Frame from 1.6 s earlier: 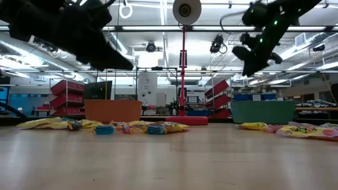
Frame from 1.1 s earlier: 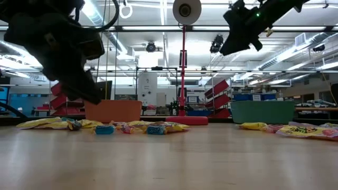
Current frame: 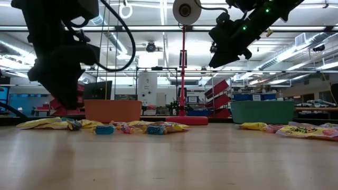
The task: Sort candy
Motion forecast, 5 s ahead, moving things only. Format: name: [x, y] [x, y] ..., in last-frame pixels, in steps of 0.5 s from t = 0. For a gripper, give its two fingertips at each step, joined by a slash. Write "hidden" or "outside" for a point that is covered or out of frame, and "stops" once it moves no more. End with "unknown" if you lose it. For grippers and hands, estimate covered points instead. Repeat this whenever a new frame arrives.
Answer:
dark purple wrapped candy: [74, 126] [74, 126] [74, 126] [74, 126] [74, 126] [74, 126] [74, 123] [78, 117] [103, 95] [146, 58] [170, 39]
robot's left gripper: [70, 109]/[74, 109] [73, 111]/[78, 110] [72, 119]/[77, 119] [73, 121]/[80, 121] [74, 124]/[80, 125] [74, 128]/[78, 129] [73, 126]/[75, 127] [75, 123]/[77, 124] [107, 97]/[107, 97] [151, 60]/[151, 61] [174, 39]/[175, 40]
robot's right gripper: [210, 66]/[213, 67] [209, 66]/[212, 66] [209, 65]/[212, 66] [208, 64]/[211, 65] [208, 64]/[211, 65] [208, 64]/[211, 65] [208, 64]/[211, 65] [208, 64]/[211, 65] [206, 62]/[209, 63] [199, 45]/[201, 47] [186, 24]/[187, 26]

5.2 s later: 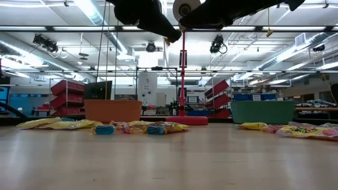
dark purple wrapped candy: [174, 36] [175, 37] [177, 38] [181, 34] [183, 29] [183, 29] [184, 29] [186, 29] [192, 43] [212, 58] hidden
robot's left gripper: [177, 37]/[177, 37] [178, 39]/[178, 39] [180, 40]/[179, 40] [184, 35]/[183, 34] [187, 29]/[186, 28] [187, 30]/[185, 29] [186, 30]/[185, 29] [181, 41]/[178, 39] [149, 65]/[148, 67] [135, 61]/[134, 62] [120, 57]/[118, 58]
robot's right gripper: [180, 25]/[180, 27] [177, 20]/[178, 22] [184, 12]/[184, 15] [186, 18]/[186, 21] [186, 19]/[186, 21] [186, 20]/[186, 20] [186, 20]/[186, 20] [185, 20]/[185, 20] [192, 36]/[192, 36] [212, 52]/[212, 52] [241, 75]/[241, 75]

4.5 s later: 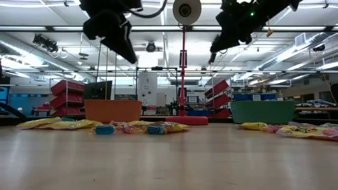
robot's left gripper: [135, 61]/[134, 62] [120, 57]/[118, 58] [106, 53]/[104, 52] [91, 62]/[90, 63] [88, 63]/[88, 64] [81, 67]/[83, 69] [74, 78]/[74, 80] [83, 80]/[79, 83] [77, 88]/[72, 91] [81, 89]/[77, 92] [81, 93]/[78, 95]
robot's right gripper: [212, 52]/[212, 52] [241, 75]/[241, 75] [254, 88]/[254, 88] [255, 102]/[255, 102] [251, 106]/[253, 106] [245, 104]/[250, 103] [240, 95]/[244, 96] [236, 94]/[240, 94] [225, 64]/[228, 66] [224, 55]/[226, 57] [224, 54]/[226, 56]

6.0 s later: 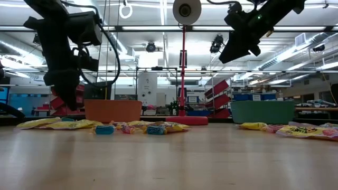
teal wrapped candy: [68, 121] [68, 121] [68, 121] [68, 121] [67, 121] [71, 116] [74, 111] [111, 72] [138, 34] [159, 28] [168, 18]
robot's left gripper: [74, 108]/[74, 110] [69, 113]/[69, 115] [67, 116]/[67, 119] [66, 117]/[67, 120] [64, 121]/[63, 125] [64, 122]/[64, 124] [72, 111]/[72, 113] [108, 75]/[108, 75] [139, 39]/[139, 36] [156, 31]/[155, 28] [170, 23]/[169, 20]
robot's right gripper: [220, 60]/[222, 62] [217, 64]/[220, 65] [217, 63]/[219, 64] [217, 63]/[219, 64] [217, 63]/[219, 64] [216, 63]/[219, 64] [216, 63]/[219, 64] [212, 56]/[214, 58] [203, 27]/[202, 29] [189, 17]/[189, 19] [178, 7]/[179, 10]

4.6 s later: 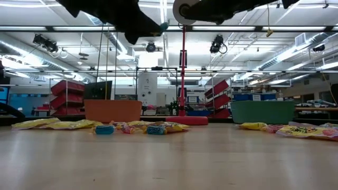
teal wrapped candy: [163, 28] [169, 16] [175, 9] [177, 11] [177, 11] [183, 17] [216, 46] [249, 75] hidden hidden hidden
robot's left gripper: [161, 33]/[160, 30] [170, 20]/[170, 17] [173, 18]/[173, 15] [175, 17]/[175, 14] [175, 17]/[175, 14] [172, 28]/[172, 22] [164, 37]/[164, 32] [159, 38]/[160, 32] [157, 42]/[157, 36] stops
robot's right gripper: [185, 15]/[185, 17] [176, 6]/[177, 9] [175, 1]/[176, 4] [176, 2]/[176, 5] [176, 3]/[176, 3] [178, 7]/[178, 7] [212, 34]/[212, 34] [248, 69]/[248, 69] [254, 96]/[254, 96] [252, 104]/[252, 104] [251, 105]/[252, 104]

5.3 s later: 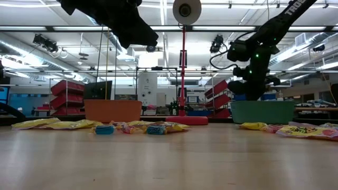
pink wrapped candy: [272, 129] [272, 129] [272, 129] [272, 129] [272, 129] [272, 129] [272, 129] [272, 129] [273, 130] [264, 116] [253, 98]
robot's left gripper: [156, 44]/[156, 38] [154, 41]/[154, 35] [128, 45]/[125, 39] [103, 67]/[99, 64] [102, 65]/[98, 63] [101, 65]/[97, 62] [102, 65]/[98, 62] [103, 64]/[99, 62] [103, 64]/[99, 61] [105, 62]/[101, 60] [106, 62]/[102, 59]
robot's right gripper: [248, 104]/[251, 104] [243, 96]/[247, 95] [227, 67]/[229, 68] [228, 68]/[227, 70] [237, 96]/[237, 96] [244, 103]/[242, 102] [270, 107]/[266, 107] [276, 116]/[270, 114] [283, 131]/[277, 128] [281, 131]/[280, 131] [270, 114]/[269, 114]

